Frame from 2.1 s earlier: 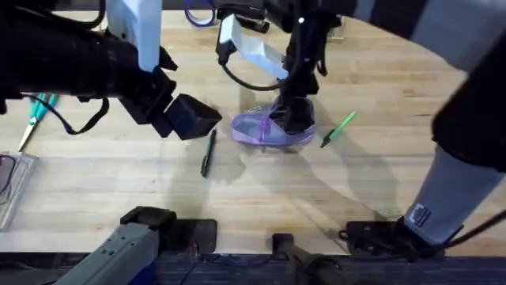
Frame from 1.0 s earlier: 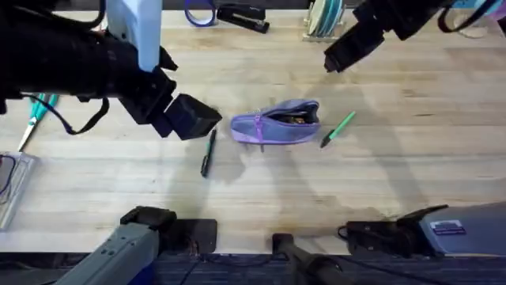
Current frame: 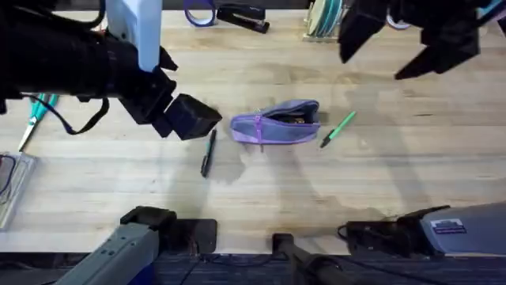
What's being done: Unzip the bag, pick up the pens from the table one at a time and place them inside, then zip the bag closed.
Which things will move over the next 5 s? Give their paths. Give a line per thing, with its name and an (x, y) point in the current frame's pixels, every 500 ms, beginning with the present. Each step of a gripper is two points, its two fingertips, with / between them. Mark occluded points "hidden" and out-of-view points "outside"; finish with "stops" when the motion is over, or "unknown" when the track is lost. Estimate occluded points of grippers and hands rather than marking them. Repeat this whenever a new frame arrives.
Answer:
green pen: (338, 129) (338, 129) (338, 129) (338, 129) (338, 129) (338, 129) (338, 129) (336, 128) (337, 116) (339, 101) (335, 82)
robot's right gripper: (347, 57)/(396, 73) (372, 51)/(424, 70) (343, 78)/(381, 96) (330, 103)/(361, 124) (327, 111)/(355, 133) (327, 113)/(354, 134) (334, 120)/(354, 134) (342, 126)/(342, 126) (342, 126)/(342, 126) (346, 94)/(346, 94) (342, 67)/(342, 67)

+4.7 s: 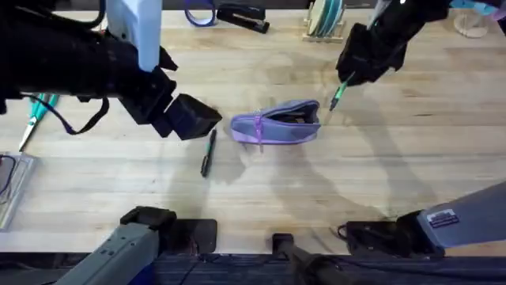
green pen: (342, 88) (331, 78) (328, 78) (319, 102) (314, 109) (307, 102) (301, 107) (295, 113) (289, 119) (286, 122) (284, 122)
robot's right gripper: (346, 80)/(346, 80) (329, 68)/(329, 68) (324, 73)/(324, 73) (309, 96)/(309, 96) (310, 107)/(310, 107) (301, 100)/(301, 100) (297, 107)/(297, 107) (285, 120)/(285, 120) (284, 121)/(284, 121) (294, 136)/(274, 107) (291, 136)/(271, 107)

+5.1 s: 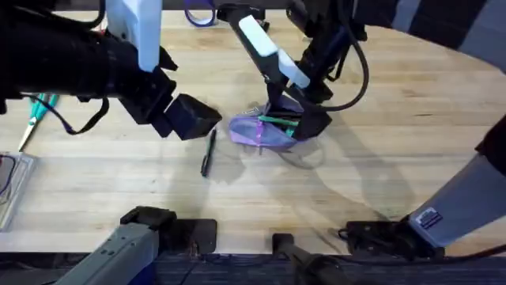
robot's left gripper: (177, 68)/(212, 107) (178, 68)/(212, 107) (177, 68)/(212, 107) (177, 68)/(212, 107) (167, 71)/(207, 103) (157, 92)/(203, 110) (158, 110)/(204, 120) (158, 115)/(205, 117) (176, 136)/(219, 137) (181, 142)/(221, 142) (183, 135)/(221, 136)
robot's right gripper: (290, 136)/(270, 106) (284, 131)/(267, 99) (285, 116)/(273, 75) (287, 101)/(295, 66) (293, 92)/(318, 68) (297, 80)/(325, 56) (297, 79)/(326, 55) (297, 79)/(326, 55) (297, 80)/(326, 55) (298, 80)/(326, 55) (303, 79)/(332, 52)

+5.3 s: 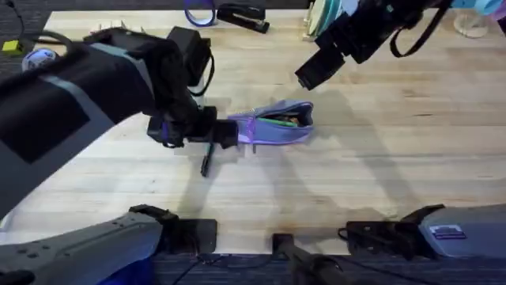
black pen: (209, 153) (209, 153) (209, 153) (209, 153) (209, 152) (210, 142) (210, 119) (216, 76) (245, 61) (286, 67) (322, 66)
robot's left gripper: (184, 143)/(221, 143) (188, 153)/(224, 153) (189, 157)/(224, 157) (197, 157)/(218, 157) (207, 157)/(211, 157) (208, 157)/(211, 157) (208, 127)/(210, 127) (209, 73)/(211, 73) (239, 68)/(241, 69) (279, 74)/(280, 76) (310, 76)/(310, 77)
robot's right gripper: (302, 79)/(332, 52) (303, 79)/(332, 53) (303, 79)/(332, 53) (303, 79)/(332, 53) (303, 79)/(332, 52) (303, 79)/(332, 52) (316, 70)/(350, 39) (328, 66)/(366, 36) (356, 47)/(403, 16) (394, 26)/(453, 13) (411, 19)/(473, 9)

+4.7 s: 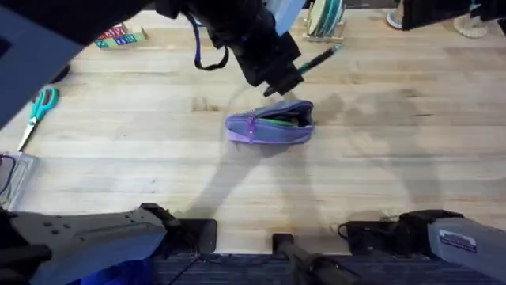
black pen: (302, 70) (336, 63) (329, 80) (322, 97) (313, 110) (301, 116) (289, 122) (285, 121) (284, 118) stops
robot's left gripper: (289, 78)/(290, 80) (318, 74)/(319, 75) (318, 89)/(319, 90) (311, 105)/(311, 106) (302, 116)/(303, 117) (283, 120)/(283, 121) (267, 125)/(267, 125) (264, 118)/(269, 131) (261, 110)/(271, 140) (244, 78)/(259, 114) (226, 58)/(245, 104)
robot's right gripper: (409, 20)/(471, 9) (411, 19)/(474, 9) (419, 19)/(486, 7) stops

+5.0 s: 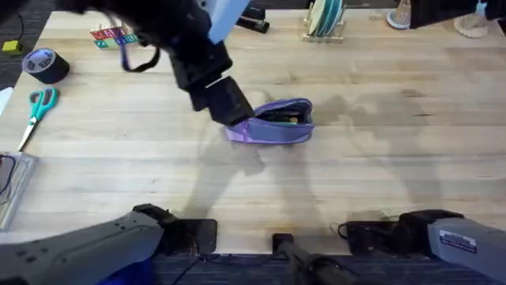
robot's left gripper: (226, 58)/(245, 104) (203, 80)/(224, 130) (187, 102)/(214, 143) (180, 104)/(208, 140) (176, 97)/(204, 134) (183, 103)/(204, 144) (190, 107)/(207, 153) stops
robot's right gripper: (419, 18)/(487, 6) (409, 18)/(475, 4) (403, 18)/(468, 3) (392, 19)/(451, 6) (383, 18)/(438, 11) (364, 26)/(410, 25) (363, 25)/(408, 26) (356, 26)/(396, 38) (309, 54)/(349, 68) (288, 89)/(336, 89) (262, 113)/(309, 109)

